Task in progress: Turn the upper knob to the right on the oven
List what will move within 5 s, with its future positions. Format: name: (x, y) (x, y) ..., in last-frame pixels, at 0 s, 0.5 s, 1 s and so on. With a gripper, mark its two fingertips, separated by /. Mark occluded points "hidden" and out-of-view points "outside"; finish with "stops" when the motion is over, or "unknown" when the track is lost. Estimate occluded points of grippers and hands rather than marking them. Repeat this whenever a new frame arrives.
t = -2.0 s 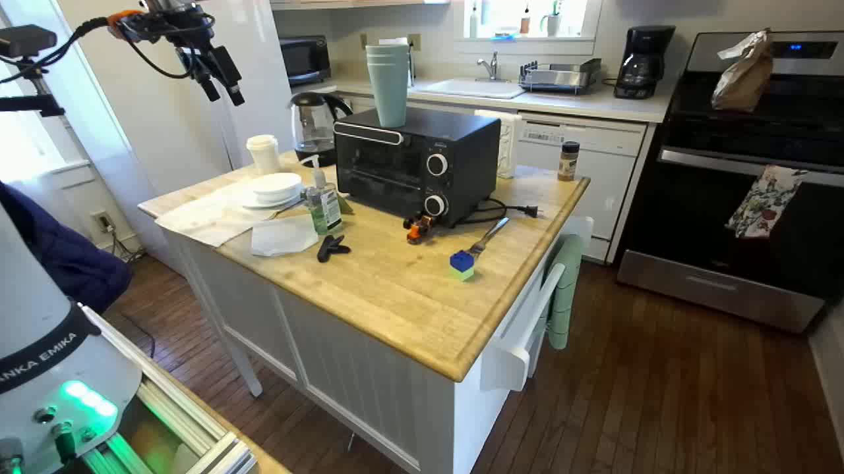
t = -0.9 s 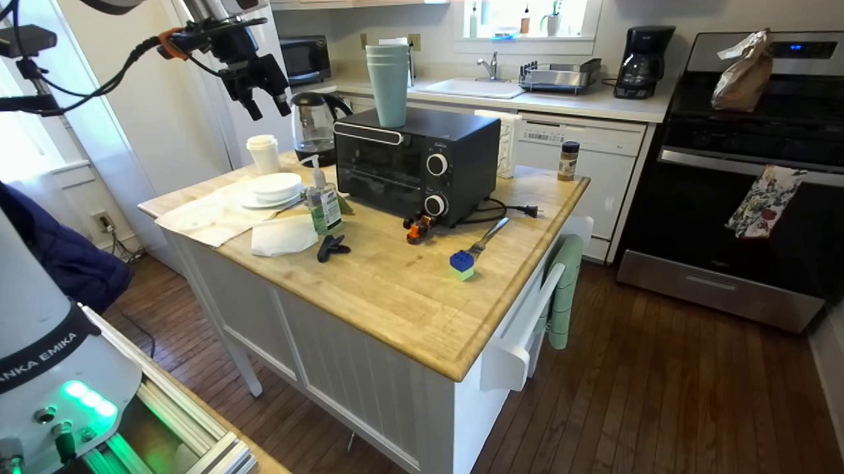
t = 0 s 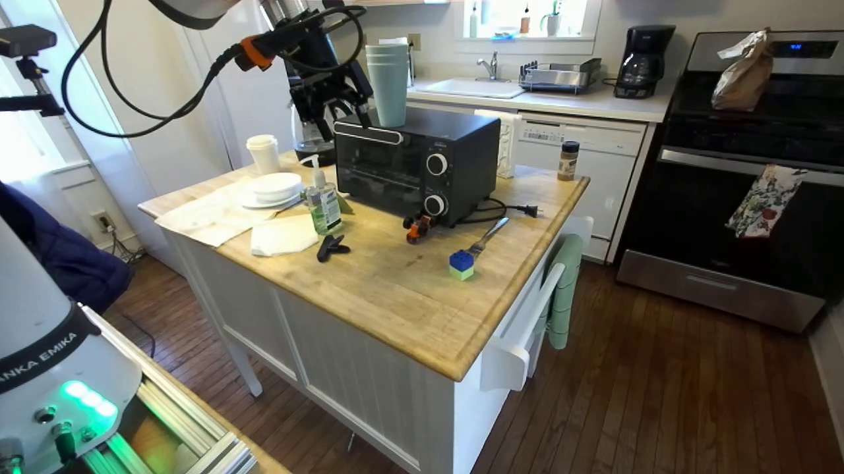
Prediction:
gripper: (367, 126)/(332, 139) (369, 127)/(335, 139) (398, 141)/(364, 155) (424, 153)/(389, 165) (447, 155)/(412, 165) (451, 162)/(417, 168) (452, 166)/(418, 171) (455, 162)/(422, 168) stops

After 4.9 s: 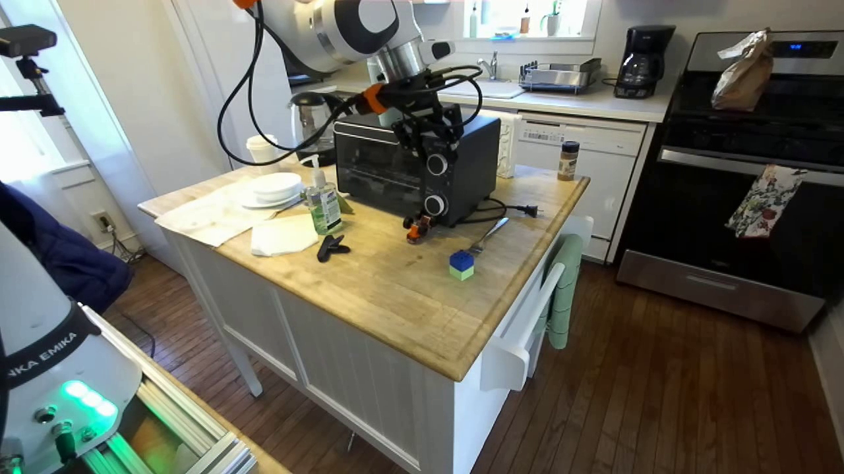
gripper: (454, 159)/(428, 164) (451, 164)/(425, 168) (446, 166)/(429, 168) (445, 168)/(428, 168) (445, 170)/(428, 167) (444, 172)/(428, 166) (443, 173)/(428, 164) (442, 174)/(429, 164) (441, 174)/(429, 163) (440, 175)/(429, 163) (442, 184)/(428, 166)

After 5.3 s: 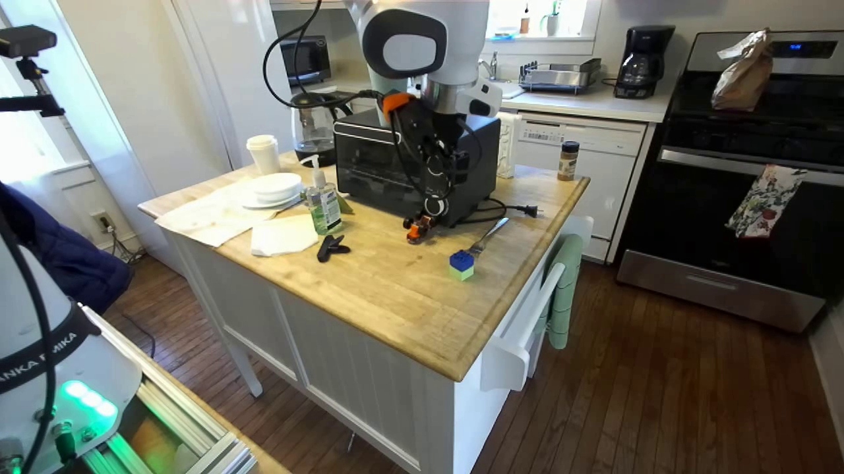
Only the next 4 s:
gripper: (448, 192)/(427, 168) (452, 191)/(427, 169) (457, 186)/(428, 168) (460, 179)/(429, 165) (472, 166)/(439, 154) (486, 161)/(451, 150) (480, 139)/(443, 130) (464, 117)/(424, 109) (457, 113)/(416, 105)

